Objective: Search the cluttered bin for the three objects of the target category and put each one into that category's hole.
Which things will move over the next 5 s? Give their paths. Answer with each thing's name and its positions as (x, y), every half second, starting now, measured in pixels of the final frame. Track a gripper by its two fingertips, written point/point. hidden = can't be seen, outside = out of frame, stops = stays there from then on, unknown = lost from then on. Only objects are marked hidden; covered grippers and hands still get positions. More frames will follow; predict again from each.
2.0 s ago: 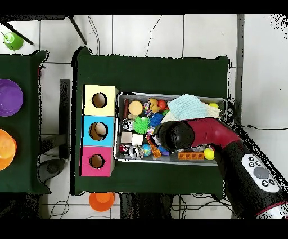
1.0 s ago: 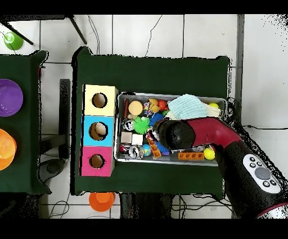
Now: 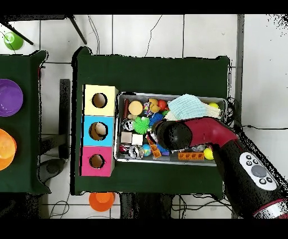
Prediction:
multicolored crumpled paper ball: (153, 134) (153, 134) (153, 134) (153, 134) (153, 135) (151, 135) (151, 135) (151, 135) (150, 131) (148, 124) (136, 117)
gripper: (152, 132)/(159, 125) (151, 135)/(157, 129) (152, 137)/(158, 130) (153, 134)/(159, 127) (150, 135)/(156, 129) (148, 137)/(154, 130) (151, 135)/(153, 133) (152, 135)/(152, 135) (153, 131)/(153, 131) (152, 123)/(152, 123) (142, 116)/(142, 116)

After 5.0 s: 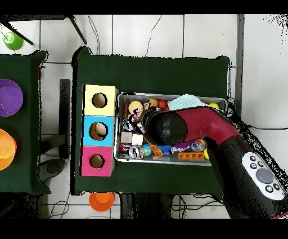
multicolored crumpled paper ball: (136, 117) (120, 113) (108, 110) (103, 102) (101, 104) (103, 106) (101, 101) (100, 101) stops
gripper: (143, 116)/(143, 116) (122, 113)/(122, 113) (113, 109)/(113, 109) (108, 103)/(108, 103) (106, 106)/(106, 106) (107, 105)/(107, 105) (105, 101)/(105, 101) (104, 102)/(104, 102) (104, 104)/(104, 104) (103, 103)/(103, 103) (102, 100)/(102, 100)

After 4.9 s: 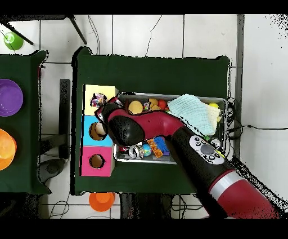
gripper: (102, 100)/(102, 100) (102, 100)/(102, 100) (99, 103)/(106, 97) (99, 104)/(106, 97) (98, 104)/(105, 97) (97, 104)/(105, 97) (98, 106)/(105, 100) (102, 110)/(109, 104) (103, 111)/(110, 105) (95, 107)/(103, 100) (92, 104)/(98, 99)

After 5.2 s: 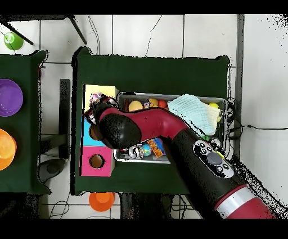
gripper: (93, 104)/(98, 100) (91, 104)/(91, 104) (90, 108)/(90, 108) (95, 110)/(95, 110) (97, 108)/(97, 108) (97, 106)/(97, 106) (97, 106)/(97, 106) (98, 107)/(98, 107) (98, 110)/(98, 110) (99, 110)/(99, 110) (103, 108)/(103, 108)

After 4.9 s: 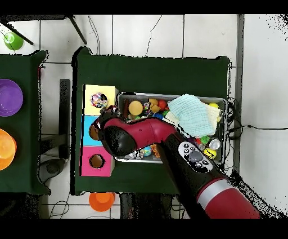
gripper: (104, 108)/(104, 108) (108, 109)/(108, 109) (109, 110)/(109, 110) (108, 108)/(108, 108) (103, 105)/(103, 105) (102, 105)/(102, 105) (99, 104)/(99, 104) (98, 101)/(98, 101) (99, 99)/(99, 99) (101, 96)/(101, 96) (101, 97)/(101, 97)

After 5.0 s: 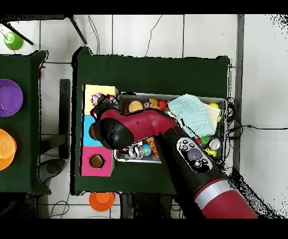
gripper: (101, 97)/(101, 97) (100, 101)/(100, 101) (100, 101)/(100, 101) (102, 100)/(102, 100) (103, 102)/(103, 102) (104, 99)/(104, 99) (109, 95)/(109, 95) (123, 103)/(123, 103) (139, 100)/(139, 100) (154, 93)/(154, 93) (159, 94)/(164, 91)

